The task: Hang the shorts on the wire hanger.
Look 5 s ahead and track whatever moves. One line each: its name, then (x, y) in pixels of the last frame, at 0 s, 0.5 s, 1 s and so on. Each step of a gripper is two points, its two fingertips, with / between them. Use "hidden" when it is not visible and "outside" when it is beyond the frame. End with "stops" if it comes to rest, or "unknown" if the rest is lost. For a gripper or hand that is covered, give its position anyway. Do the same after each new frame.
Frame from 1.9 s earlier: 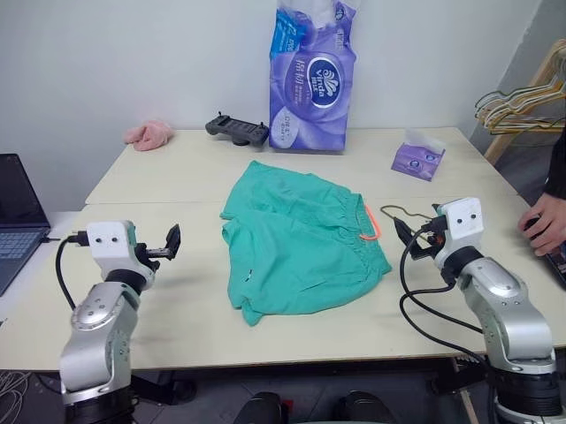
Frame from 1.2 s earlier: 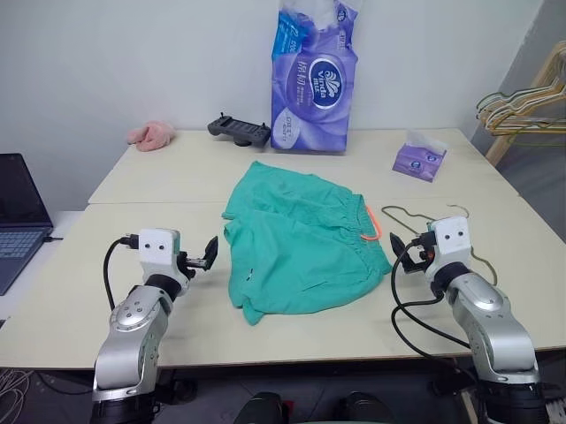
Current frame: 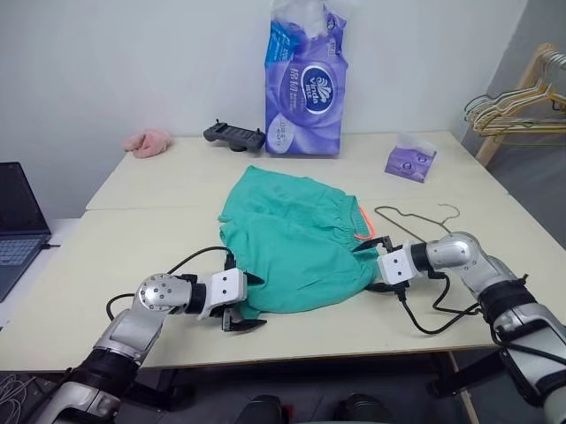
green shorts: (296, 243) (291, 241) (290, 243) (270, 88) (261, 190) (252, 272) (261, 290) (265, 305) (271, 305) (274, 306) (266, 306)
olive wire hanger: (436, 234) (430, 234) (432, 232) (427, 227) (407, 221) (426, 230) (423, 228) (424, 230) (422, 230) (420, 228) (409, 225)
left gripper: (264, 282)/(267, 322) (256, 288)/(258, 302) (223, 276)/(224, 281) (169, 54)/(174, 60) (186, 238)/(186, 244) (172, 337)/(175, 346) (183, 360)/(184, 368) (178, 367)/(168, 391) (199, 319)/(186, 355) (303, 232)/(309, 263) (358, 220)/(371, 250)
right gripper: (351, 251)/(363, 287) (357, 259)/(361, 270) (368, 261)/(368, 267) (351, 82)/(353, 87) (317, 196)/(317, 201) (336, 301)/(336, 307) (354, 334)/(354, 341) (365, 340)/(377, 358) (375, 327)/(409, 344) (420, 253)/(445, 238) (436, 238)/(458, 221)

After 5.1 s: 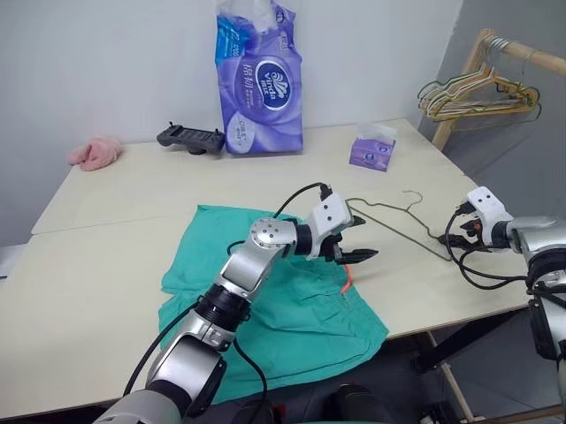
olive wire hanger: (407, 224) (407, 224) (402, 224) (413, 170) (369, 154) (333, 149) (327, 143) (322, 137) (314, 148) (314, 181) (320, 186)
left gripper: (366, 222)/(378, 252) (362, 223)/(374, 254) (350, 218)/(363, 247) (291, 175)/(308, 197) (284, 168)/(299, 189) (288, 167)/(302, 189) (286, 175)/(295, 189) (285, 183)/(289, 190) (273, 183)/(275, 186) (265, 188)/(265, 193) (270, 191)/(270, 195)
right gripper: (437, 238)/(459, 223) (435, 246)/(455, 238) (440, 244)/(445, 241) (462, 192)/(466, 188) (428, 150)/(431, 145) (398, 127)/(399, 122) (384, 132)/(386, 122) (371, 137)/(374, 122) (367, 164)/(373, 134) (370, 179)/(376, 144) (370, 186)/(375, 165)

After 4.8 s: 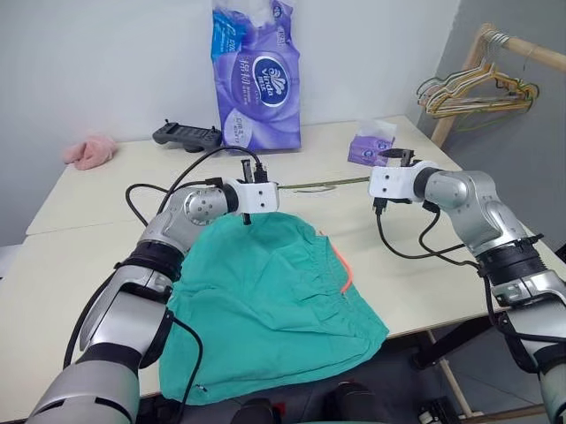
green shorts: (264, 307) (264, 307) (264, 307) (264, 307) (267, 306) (272, 304) (272, 302) (272, 299) (270, 298) (270, 286) (264, 278)
olive wire hanger: (318, 184) (322, 189) (357, 203) (393, 217) (413, 249) (426, 291) (417, 303) (378, 281) (360, 252) (348, 210) (330, 182)
left gripper: (270, 191)/(270, 195) (270, 191)/(270, 195) (260, 194)/(267, 211) (251, 197)/(264, 228) (254, 233)/(269, 272) (264, 280)/(277, 323) (262, 272)/(274, 314) (261, 272)/(274, 314) (262, 269)/(276, 311) (261, 260)/(273, 301) (243, 162)/(255, 208)
right gripper: (370, 186)/(378, 154) (371, 186)/(371, 181) (401, 218)/(403, 213) (431, 250)/(434, 246) (452, 304)/(453, 299) (469, 370)/(468, 364) (468, 390)/(467, 383) (416, 361)/(415, 355) (383, 316)/(382, 311) (368, 269)/(368, 265) (366, 224)/(368, 220)

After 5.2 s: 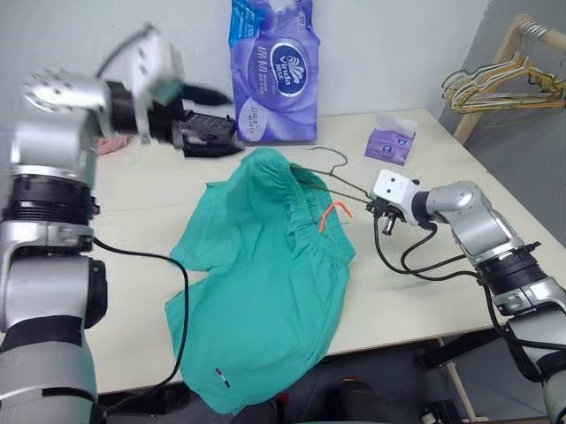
green shorts: (261, 279) (258, 277) (257, 279) (255, 280) (253, 282) (252, 284) stops
olive wire hanger: (320, 177) (299, 178) (298, 176) (297, 175) (293, 177) (283, 184) (274, 190) (277, 203) (280, 216) (281, 219) (280, 209)
left gripper: (233, 101)/(245, 149) (260, 145)/(262, 186) (261, 153)/(264, 187) (263, 161)/(267, 189) (259, 167)/(263, 192) (249, 174)/(250, 199) (239, 181)/(238, 206) (239, 183)/(235, 207) (239, 185)/(232, 209) (238, 188)/(231, 209) (235, 194)/(232, 207)
right gripper: (366, 207)/(368, 202) (357, 189)/(358, 185) (353, 188)/(354, 175) (348, 187)/(350, 166) (336, 203)/(340, 175) (324, 230)/(326, 216) (310, 253)/(310, 249) (314, 253)/(314, 249) (318, 253)/(318, 250) (320, 253)/(320, 250) (323, 253)/(324, 250)

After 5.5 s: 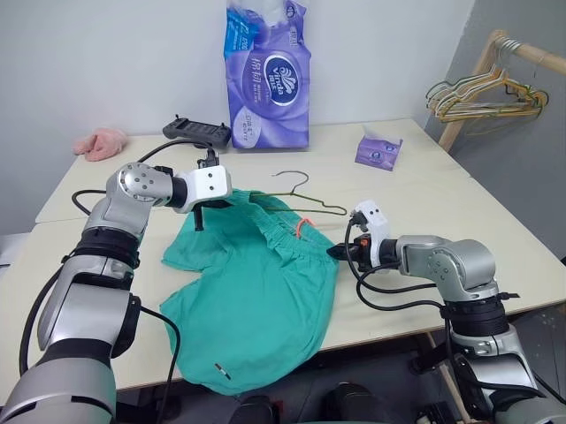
green shorts: (249, 286) (256, 281) (272, 276) (276, 276) (280, 273) (284, 271) (297, 267) (298, 266) (300, 265) (300, 263) (297, 260)
olive wire hanger: (279, 200) (284, 190) (280, 198) (279, 204) (283, 203) (286, 201) (301, 203) (302, 204) (302, 206) (301, 203) (297, 197)
left gripper: (233, 200)/(233, 205) (235, 194)/(236, 200) (227, 201)/(230, 207) (226, 200)/(229, 205) (229, 196)/(232, 201) (232, 191)/(234, 197) (245, 187)/(247, 193) (245, 187)/(247, 192) (245, 186)/(247, 192) (244, 185)/(247, 190) (244, 182)/(247, 187)
right gripper: (326, 253)/(327, 250) (337, 250)/(338, 247) (361, 240)/(362, 236) (361, 237)/(362, 233) (352, 228)/(352, 224) (342, 219)/(343, 216) (321, 214)/(323, 208) (333, 231)/(336, 216) (344, 249)/(350, 224) (331, 240)/(340, 214) (319, 232)/(325, 206)

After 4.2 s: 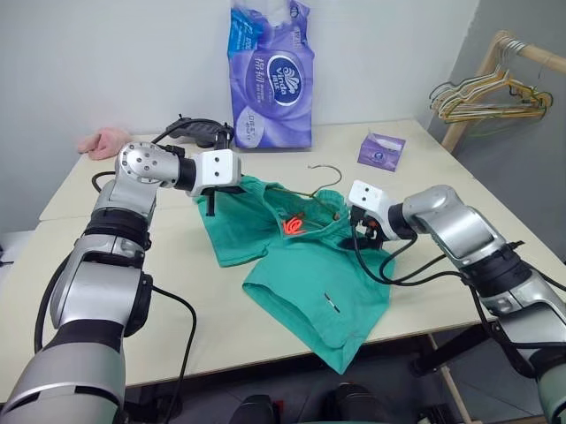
green shorts: (302, 265) (299, 262) (296, 259) (296, 257) (300, 251) (333, 245) (426, 238) (503, 238) (540, 242) (547, 242) (549, 244)
olive wire hanger: (303, 206) (299, 201) (295, 195) (295, 197) (307, 192) (368, 192) (489, 188) (562, 185) hidden hidden hidden
left gripper: (245, 186)/(247, 192) (244, 184)/(247, 189) (243, 181)/(247, 186) (241, 176)/(246, 188) (235, 157)/(248, 195) (233, 174)/(244, 207) (351, 158)/(368, 197) (434, 145)/(455, 189) (453, 139)/(475, 186) (457, 141)/(479, 189) (463, 138)/(485, 189)
right gripper: (339, 245)/(348, 218) (326, 237)/(334, 211) (314, 229)/(319, 203) (321, 214)/(322, 209) (332, 213)/(334, 208) (386, 227)/(388, 223) (468, 235)/(471, 231) (517, 240)/(520, 236) outside outside outside

